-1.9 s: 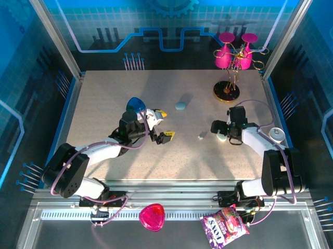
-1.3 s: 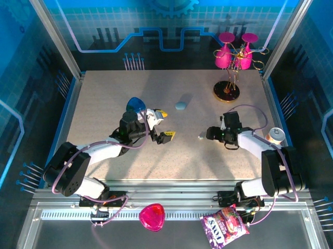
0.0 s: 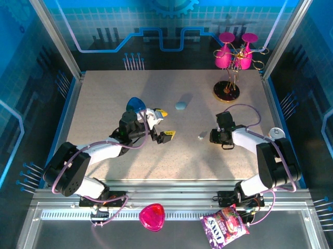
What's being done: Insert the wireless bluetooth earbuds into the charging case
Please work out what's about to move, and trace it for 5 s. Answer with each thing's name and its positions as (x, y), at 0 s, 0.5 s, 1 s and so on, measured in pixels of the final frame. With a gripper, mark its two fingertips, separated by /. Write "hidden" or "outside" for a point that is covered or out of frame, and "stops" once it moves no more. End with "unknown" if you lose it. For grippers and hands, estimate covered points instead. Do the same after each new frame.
mint green charging case: hidden hidden hidden (201, 126) (190, 126) (180, 128) (175, 130) stops
robot's left gripper: (167, 115)/(175, 131) (167, 115)/(175, 131) (167, 115)/(175, 131) (166, 113)/(174, 128) (165, 114)/(169, 129) (171, 124)/(172, 139) (174, 129)/(173, 140) stops
robot's right gripper: (213, 138)/(220, 139) (211, 136)/(220, 137) (212, 136)/(219, 137) (208, 134)/(214, 134) (187, 129)/(191, 125) (180, 137)/(182, 132) (177, 136)/(178, 131) stops

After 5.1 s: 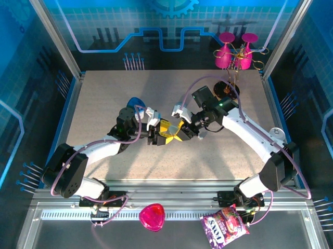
robot's left gripper: (174, 129)/(173, 137) (174, 129)/(173, 137) (174, 129)/(173, 137) (173, 130)/(173, 136) (173, 130)/(173, 136) (173, 131)/(173, 137) (172, 127)/(172, 133) (171, 124)/(171, 130) stops
robot's right gripper: (176, 136)/(177, 132) (176, 136)/(177, 131) (176, 136)/(177, 131) (176, 137)/(177, 131) (178, 136)/(181, 128) (182, 127)/(187, 118) (193, 125)/(199, 114) (205, 122)/(215, 125) (201, 134)/(207, 139) (199, 136)/(204, 139) (196, 132)/(200, 135)

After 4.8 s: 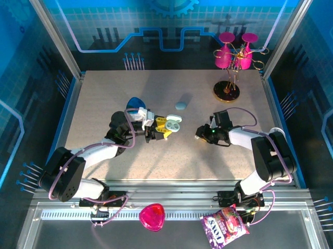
white wireless earbud: (197, 137) (197, 137) (197, 137) (195, 136) (194, 136) hidden hidden hidden hidden (181, 122) (177, 123)
robot's right gripper: (197, 134)/(201, 137) (197, 132)/(201, 134) (197, 135)/(201, 137) (195, 133)/(198, 135) (195, 132)/(199, 133) (195, 135)/(198, 136) (195, 135)/(197, 135) (200, 130)/(203, 130) (196, 117)/(199, 117) (180, 119)/(183, 117) (177, 120)/(180, 119)

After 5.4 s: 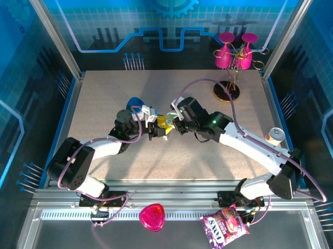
mint green charging case: (172, 120) (172, 120) (172, 120) (169, 117) (165, 114) stops
white wireless earbud: (174, 123) (173, 123) hidden (172, 119) (167, 115) stops
robot's left gripper: (170, 122)/(171, 126) (170, 122)/(171, 127) (170, 121)/(171, 126) (168, 118)/(169, 123) (162, 113)/(163, 119) stops
robot's right gripper: (176, 121)/(179, 120) (175, 123)/(180, 119) (172, 122)/(178, 118) (177, 119)/(186, 114) (183, 122)/(192, 121) (167, 129)/(175, 128) (159, 133)/(165, 131) (159, 137)/(165, 135) (160, 140)/(165, 138) stops

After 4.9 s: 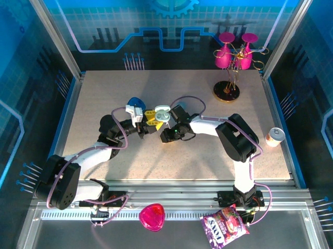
robot's right gripper: (162, 140)/(166, 139) (164, 140)/(166, 139) (179, 127)/(181, 126) (180, 115)/(182, 113) (160, 109)/(163, 107) (158, 112)/(160, 109) (158, 112)/(160, 110) (158, 113)/(162, 111) (158, 115)/(165, 110) (167, 109)/(182, 103) (166, 104)/(182, 100)

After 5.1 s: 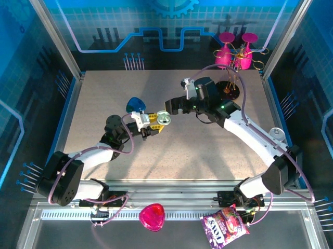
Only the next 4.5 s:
mint green charging case: (163, 118) (163, 117) (163, 116) (163, 115) (165, 114) (174, 114) (181, 124) (185, 127) stops
robot's left gripper: (161, 118)/(163, 124) (161, 117)/(163, 123) (161, 114)/(163, 120) (161, 113)/(163, 119) (160, 111)/(164, 121) (158, 109)/(166, 126) (159, 121)/(167, 136) (159, 122)/(167, 137) (143, 109)/(157, 120) (112, 111)/(131, 114)
robot's right gripper: (167, 105)/(182, 101) (167, 114)/(181, 109) (167, 111)/(170, 115) (165, 112)/(166, 114) (167, 111)/(167, 113) (176, 110)/(177, 112) (183, 121)/(185, 122) (185, 124)/(190, 126) (193, 111)/(208, 113) (215, 113)/(234, 111)

